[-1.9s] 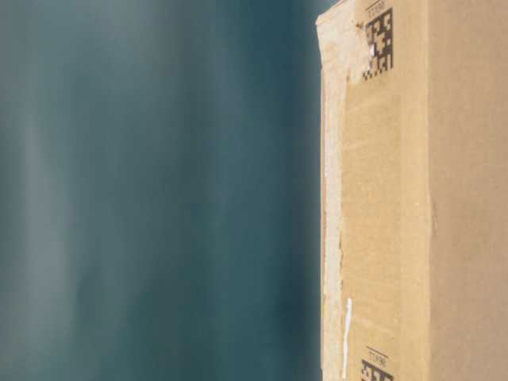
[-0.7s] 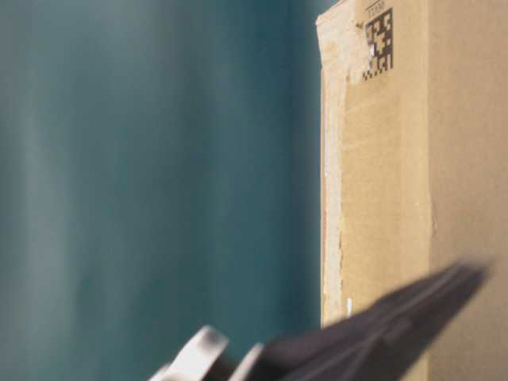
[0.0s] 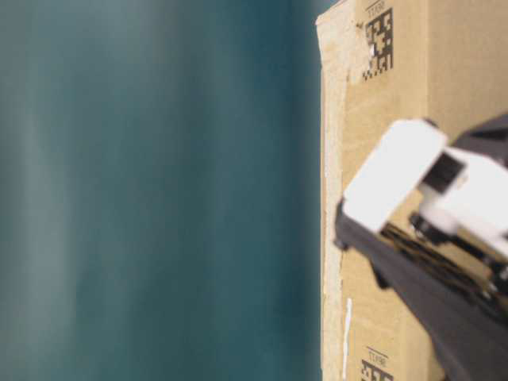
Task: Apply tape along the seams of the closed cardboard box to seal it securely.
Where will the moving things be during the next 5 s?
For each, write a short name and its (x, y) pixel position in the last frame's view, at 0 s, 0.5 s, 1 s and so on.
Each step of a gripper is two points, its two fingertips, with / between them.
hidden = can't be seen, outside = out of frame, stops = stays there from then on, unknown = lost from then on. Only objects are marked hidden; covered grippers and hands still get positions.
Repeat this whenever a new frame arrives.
brown tape strip: hidden hidden hidden (349, 30) (331, 71) (307, 122) (302, 170) (325, 204) (335, 217) (341, 219) (345, 221)
left gripper: outside outside outside (268, 60)/(286, 71) (262, 104)/(277, 113) (255, 159)/(266, 166) (269, 212)/(277, 219) (314, 251)/(320, 261) (338, 262)/(344, 275) (346, 264)/(350, 278) (352, 265)/(355, 279)

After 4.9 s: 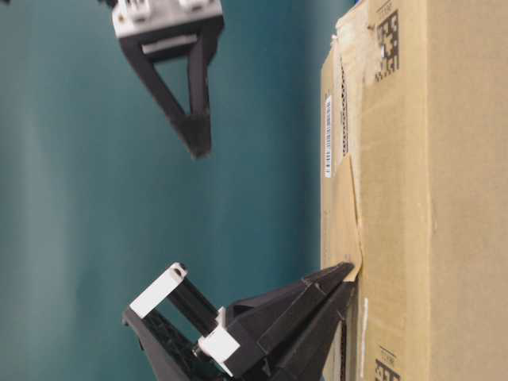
brown tape strip: (345, 221) (345, 221) (347, 223) (349, 227) (349, 234) (348, 240) (345, 244) (349, 243) (343, 243) (341, 243) (348, 244)
left gripper: (352, 265)/(355, 279) (352, 265)/(355, 279) (353, 266)/(356, 280) (354, 267)/(357, 283) (330, 247)/(363, 295) (310, 238)/(362, 304) (308, 248)/(356, 306) (290, 270)/(339, 326) (158, 267)/(206, 292) (201, 259)/(216, 265) (317, 245)/(326, 251)
right gripper: (205, 155)/(197, 157) (255, 204)/(246, 207) (322, 214)/(313, 217) (353, 212)/(343, 216) (358, 212)/(344, 213) (360, 211)/(344, 212) (358, 212)/(345, 214) (359, 211)/(345, 212) (279, 194)/(269, 196) (258, 233)/(248, 235) (320, 247)/(311, 251)

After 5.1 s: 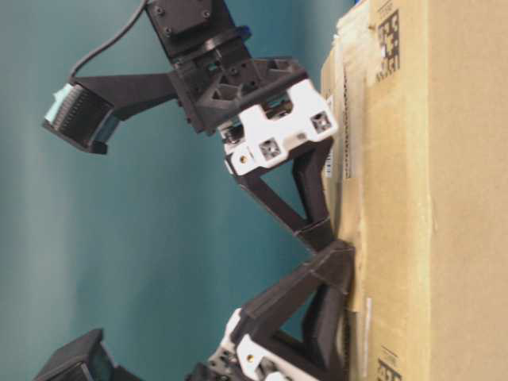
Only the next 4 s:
left gripper: (344, 242)/(352, 248) (350, 272)/(360, 278) (313, 264)/(324, 269) (331, 240)/(341, 246) (354, 270)/(365, 274) (341, 307)/(352, 311) (262, 326)/(275, 329) outside outside
right gripper: (336, 250)/(327, 254) (350, 225)/(341, 228) (332, 215)/(323, 218) (335, 236)/(326, 240) (356, 228)/(347, 232) (346, 204)/(337, 208) (235, 146)/(225, 149) (189, 36)/(180, 39) outside

